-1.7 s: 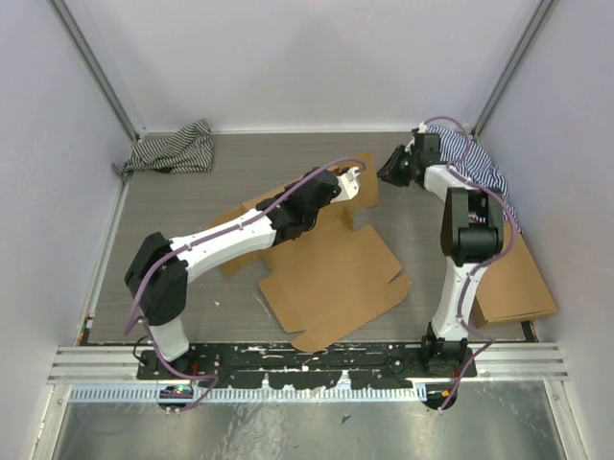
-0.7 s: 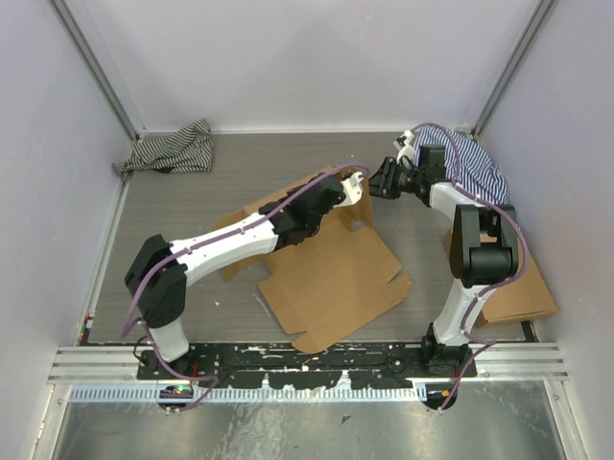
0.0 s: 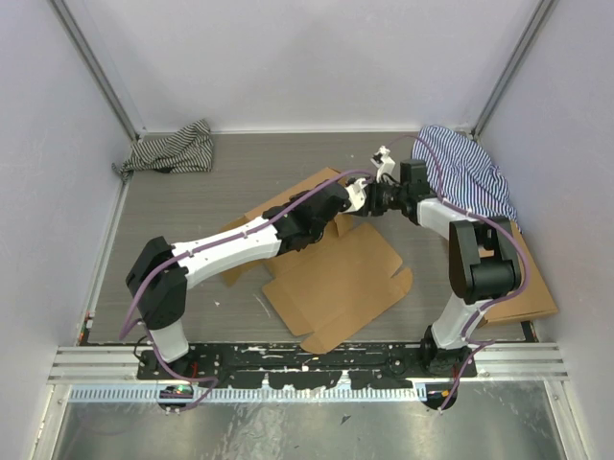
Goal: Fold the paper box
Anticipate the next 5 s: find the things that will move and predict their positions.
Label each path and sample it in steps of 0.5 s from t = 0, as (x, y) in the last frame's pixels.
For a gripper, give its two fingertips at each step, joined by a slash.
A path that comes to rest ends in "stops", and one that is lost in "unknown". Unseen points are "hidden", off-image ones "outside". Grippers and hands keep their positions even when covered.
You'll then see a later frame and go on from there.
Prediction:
unfolded brown cardboard box: (317, 257) (319, 257) (321, 256) (322, 253) (324, 252) (330, 248) (336, 244) (326, 241) (305, 240) stops
robot's left gripper: (304, 194)/(304, 194) (306, 196)/(306, 196) (306, 199)/(306, 199) (305, 200)/(305, 200) (309, 199)/(309, 199) (312, 200)/(312, 200) (313, 199)/(318, 208) (309, 193)/(317, 204) (230, 148)/(252, 151) (218, 188)/(237, 187) (215, 197)/(233, 195)
robot's right gripper: (345, 209)/(352, 208) (338, 203)/(346, 201) (335, 202)/(338, 201) (332, 203)/(339, 200) (329, 196)/(339, 188) (322, 200)/(334, 187) (320, 200)/(330, 189) (320, 201)/(330, 191) (319, 195)/(330, 186) (309, 159)/(323, 152) (292, 169)/(303, 163)

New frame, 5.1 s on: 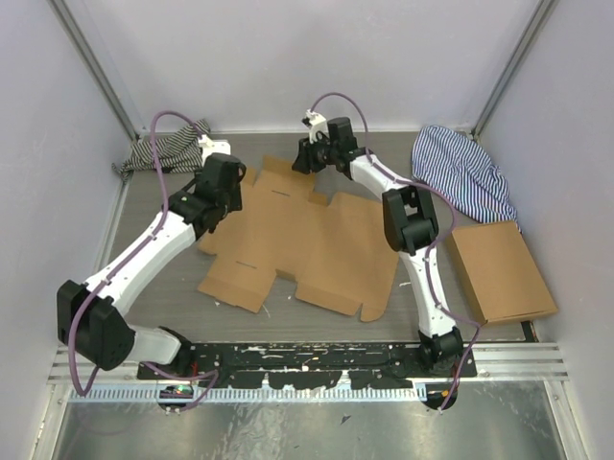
unfolded brown cardboard box: (302, 240) (288, 251) (281, 262) (286, 258) (288, 253) (291, 248) (290, 251) (289, 253) (290, 256) (293, 258) (295, 258)
robot's left gripper: (214, 197)/(232, 196) (215, 185)/(234, 184) (235, 163)/(254, 165) (250, 166)/(268, 172) (240, 150)/(257, 156) (247, 153)/(260, 158) (250, 154)/(262, 159) (253, 162)/(264, 166) (259, 170)/(265, 173) (262, 174)/(262, 174) (268, 179)/(268, 179)
robot's right gripper: (294, 167)/(300, 164) (317, 175)/(317, 175) (341, 205)/(342, 205) (348, 196)/(349, 195) (352, 192)/(352, 192) (351, 194)/(351, 194) (349, 197)/(349, 197) (348, 199)/(348, 198) (347, 200)/(347, 200) (344, 200)/(347, 199) (360, 178)/(372, 174)

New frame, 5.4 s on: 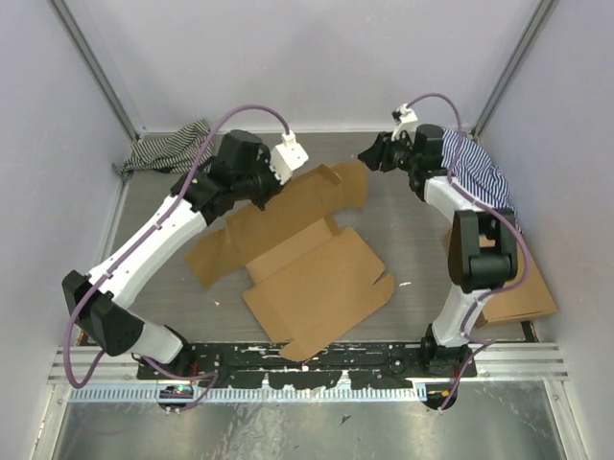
unfolded brown cardboard box: (297, 258) (308, 274) (315, 287) (315, 290) (318, 292) (324, 292) (332, 296) (334, 297) (336, 298) (335, 297) (332, 291)
robot's left gripper: (279, 190)/(279, 190) (281, 200)/(281, 200) (285, 210)/(285, 210) (290, 213)/(290, 213) (294, 217)/(294, 217) (300, 222)/(300, 222) (312, 228)/(312, 228) (319, 235)/(319, 235) (322, 240)/(322, 240) (325, 244)/(325, 244) (313, 227)/(313, 227)
robot's right gripper: (360, 156)/(369, 154) (348, 191)/(354, 188) (346, 202)/(350, 197) (345, 213)/(347, 207) (335, 222)/(338, 216) (349, 205)/(350, 196) (363, 215)/(362, 207) (371, 212)/(371, 204) (373, 215)/(372, 206) (373, 220)/(372, 211) (373, 218)/(372, 206)

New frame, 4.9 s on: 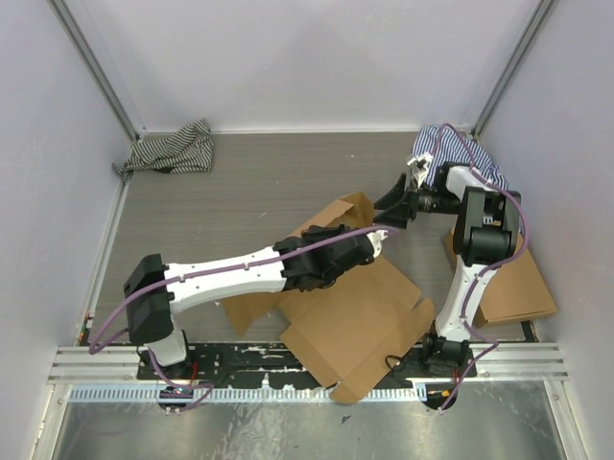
unfolded brown cardboard box: (333, 295) (324, 260) (317, 217) (320, 219) (320, 219) (316, 217) (315, 217) (318, 217) (320, 216) (323, 215) (325, 214)
robot's left gripper: (314, 228)/(314, 228) (302, 202)/(302, 202) (307, 162)/(307, 162) (310, 169)/(310, 169) (308, 169)/(308, 169) (297, 159)/(297, 159) (293, 162)/(293, 162) stops
robot's right gripper: (373, 219)/(372, 206) (374, 204)/(373, 193) (379, 165)/(379, 155) (396, 108)/(422, 103) (390, 127)/(400, 127) (351, 139)/(356, 129) (338, 154)/(341, 144) (330, 164)/(330, 153) (328, 169)/(329, 159) (325, 169)/(326, 159) (322, 168)/(323, 159)

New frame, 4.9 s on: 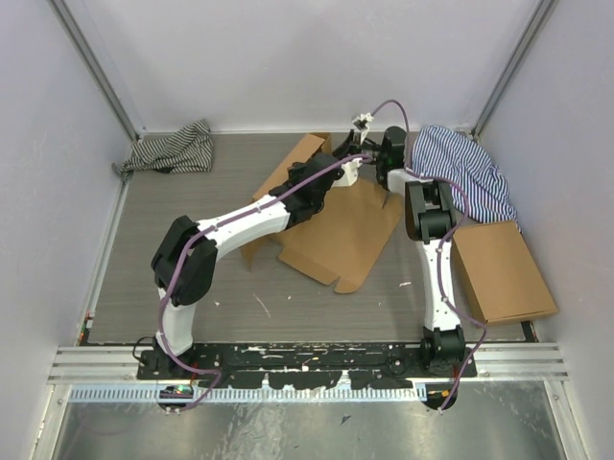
unfolded brown cardboard box: (325, 214) (324, 215) (326, 215) (328, 215) (328, 214) (329, 213) (330, 215) (332, 217) (336, 220) stops
robot's left gripper: (297, 165)/(297, 165) (298, 164)/(298, 164) (301, 165)/(301, 165) (305, 166)/(305, 166) (305, 166)/(305, 166) (305, 166)/(305, 166) (305, 166)/(305, 166) (305, 167)/(305, 167) (310, 172)/(310, 172) stops
robot's right gripper: (322, 168)/(323, 159) (325, 158)/(325, 146) (325, 161)/(325, 151) (327, 167)/(326, 154) (324, 164)/(325, 153) (323, 170)/(329, 158) (324, 174)/(331, 163) (326, 181)/(333, 169) (328, 179)/(335, 167) (339, 184)/(343, 172) (371, 158)/(373, 147)

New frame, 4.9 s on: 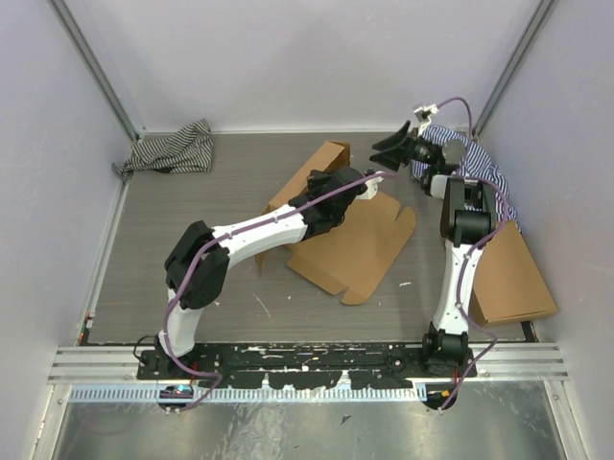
unfolded brown cardboard box: (338, 222) (338, 223) (338, 223) (338, 223) (338, 222) (339, 222) (337, 228) (329, 238) (323, 248) (324, 253) (329, 259)
robot's left gripper: (314, 172)/(314, 172) (314, 172)/(314, 172) (314, 173)/(314, 173) (314, 173)/(314, 173) (314, 174)/(314, 174) (313, 174)/(313, 174) (316, 177)/(320, 187) (302, 171)/(313, 183) (238, 139)/(260, 143) (194, 172)/(216, 171) (187, 201)/(205, 196)
robot's right gripper: (368, 158)/(371, 147) (355, 163)/(356, 156) (363, 154)/(374, 142) (348, 174)/(353, 159) (336, 174)/(340, 161) (331, 170)/(332, 166) (331, 168)/(332, 167) (335, 174)/(336, 173) (335, 193)/(336, 192) (350, 196)/(352, 195) (371, 200)/(373, 200)

